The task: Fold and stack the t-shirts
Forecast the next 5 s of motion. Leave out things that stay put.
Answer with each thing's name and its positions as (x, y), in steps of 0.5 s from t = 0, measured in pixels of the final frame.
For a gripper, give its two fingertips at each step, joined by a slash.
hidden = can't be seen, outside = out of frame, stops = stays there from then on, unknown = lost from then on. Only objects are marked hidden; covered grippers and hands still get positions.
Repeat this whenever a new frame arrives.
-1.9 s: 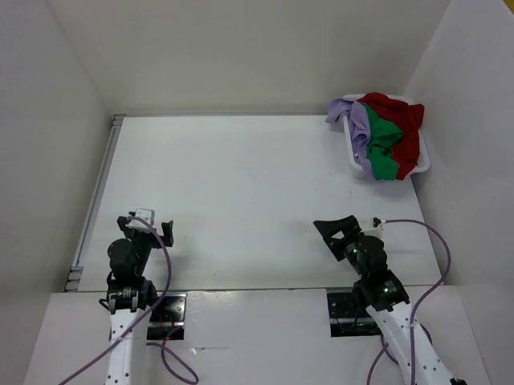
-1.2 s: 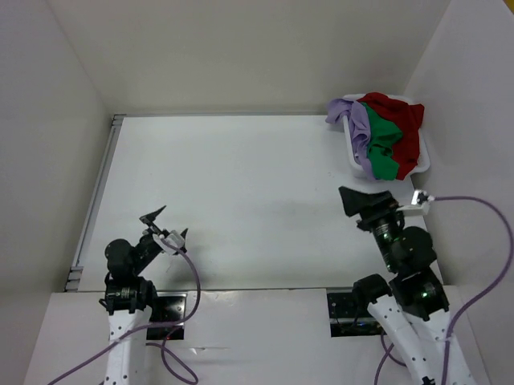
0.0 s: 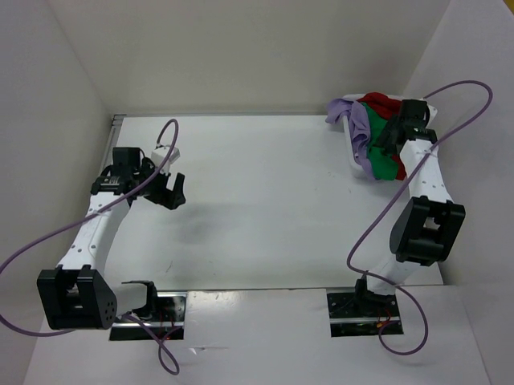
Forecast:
green t-shirt: (382, 143) (382, 143) (387, 132) (396, 114) (404, 98) (412, 84) (395, 87) (314, 135) (234, 182) (210, 203) (214, 205)
lavender t-shirt: (355, 130) (355, 130) (357, 135) (360, 144) (359, 147) (355, 147) (351, 147) stops
red t-shirt: (398, 131) (398, 131) (398, 131) (396, 131) (396, 132) (396, 135) (395, 137) (394, 138) stops
robot's left gripper: (165, 189)/(185, 200) (168, 190)/(188, 202) (167, 190)/(187, 201) (163, 175)/(184, 188) (162, 175)/(183, 187) (161, 174)/(183, 187) (161, 174)/(183, 187) (158, 174)/(181, 187) (124, 150)/(153, 160) (137, 184)/(160, 198) (178, 207)/(194, 223)
robot's right gripper: (386, 147)/(408, 158) (383, 157)/(400, 167) (393, 150)/(393, 150) (436, 59)/(436, 59) (435, 24)/(435, 24) (414, 12)/(414, 12) outside (206, 63)/(206, 63) (276, 65)/(276, 65) (296, 166)/(318, 169) (281, 169)/(299, 171)

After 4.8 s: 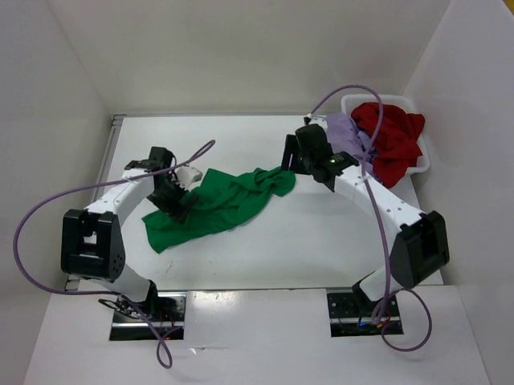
green t-shirt: (214, 205) (214, 205) (214, 205) (219, 204) (243, 208) (260, 213) (261, 214) (261, 215) (245, 185) (226, 151) (229, 144)
robot's left gripper: (166, 208)/(183, 222) (184, 226)/(187, 229) (179, 215)/(186, 220) (181, 224)/(181, 224) (168, 177)/(168, 177) (170, 226)/(170, 226) (167, 226)/(167, 226) (167, 226)/(167, 226) (167, 227)/(167, 227) (142, 152)/(142, 152) (90, 122)/(90, 122)
robot's right gripper: (283, 162)/(302, 165) (275, 168)/(291, 169) (249, 176)/(265, 176) (251, 185)/(251, 185) (305, 187)/(305, 187) (289, 229)/(303, 233) (282, 179)/(301, 181) (271, 165)/(288, 164) (283, 177)/(283, 177) (301, 90)/(301, 90) (378, 80)/(378, 80)

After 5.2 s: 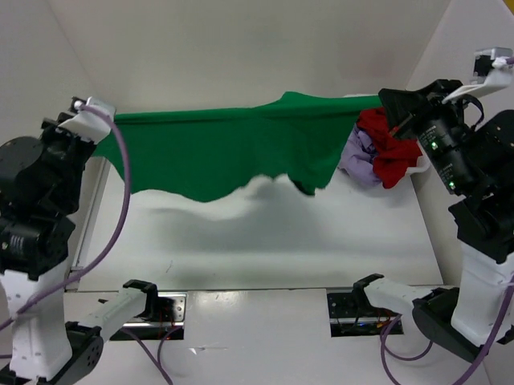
green t-shirt: (236, 148) (231, 206) (229, 199) (227, 190) (226, 186) (226, 186) (225, 184) (225, 177) (224, 170) (223, 164) (223, 164)
robot's left gripper: (65, 119)/(65, 119) (121, 136)/(121, 136) (156, 145)/(156, 145) (125, 108)/(147, 122) (123, 209)/(143, 224) (132, 223)/(150, 233) (143, 229)/(143, 229) (138, 177)/(138, 177) (143, 196)/(143, 196) stops
robot's right gripper: (385, 87)/(385, 87) (334, 100)/(334, 100) (294, 103)/(294, 103) (285, 100)/(310, 101) (301, 193)/(319, 195) (296, 223)/(313, 229) (288, 237)/(292, 239) (281, 176)/(281, 176) (267, 173)/(278, 176) (286, 182)/(286, 182) (268, 177)/(268, 177)

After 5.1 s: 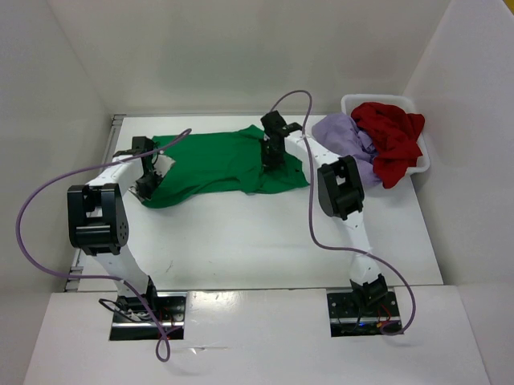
robot's right gripper: (265, 170)/(265, 170) (256, 152)/(256, 152) (277, 172)/(284, 172) (269, 173)/(275, 173) (265, 165)/(271, 165) (269, 165)/(280, 165) (273, 167)/(273, 167) (273, 172)/(276, 172) (272, 174)/(277, 174) (274, 177)/(276, 177) (273, 172)/(276, 172)

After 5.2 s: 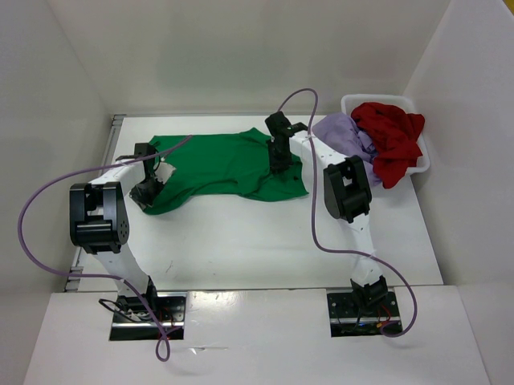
green t-shirt: (222, 168) (222, 168) (222, 168) (222, 168) (222, 168) (222, 179) (217, 155) (214, 139) (221, 182) (219, 196) (221, 188)
robot's left gripper: (144, 209)/(144, 209) (144, 209)/(144, 209) (144, 209)/(144, 209) (144, 211)/(144, 211) (144, 211)/(144, 211) (128, 202)/(128, 202) (135, 179)/(135, 179) (108, 90)/(108, 90) (136, 214)/(136, 214) (129, 230)/(129, 230) (132, 230)/(132, 230)
robot's right gripper: (273, 172)/(277, 172) (273, 174)/(277, 174) (274, 176)/(275, 176) (272, 174)/(274, 174) (273, 175)/(273, 175) (302, 181)/(302, 181) (286, 169)/(286, 169) (314, 70)/(314, 70) (298, 225)/(298, 225) (296, 236)/(296, 236) (288, 186)/(288, 186)

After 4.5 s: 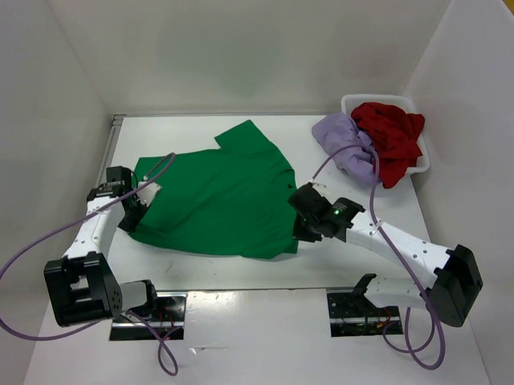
robot's left gripper: (129, 230)/(129, 230) (132, 230)/(132, 230) (125, 205)/(142, 212) (119, 214)/(132, 223) (134, 215)/(142, 222) (141, 216)/(141, 216) (134, 213)/(144, 219) (128, 211)/(137, 218) (137, 215)/(145, 220) (140, 211)/(146, 215) (144, 205)/(151, 209)
robot's right gripper: (295, 236)/(295, 236) (288, 186)/(288, 186) (287, 185)/(287, 185) (287, 189)/(287, 189) (290, 190)/(290, 190) (291, 191)/(291, 191) (288, 184)/(288, 184) (289, 191)/(289, 191) stops

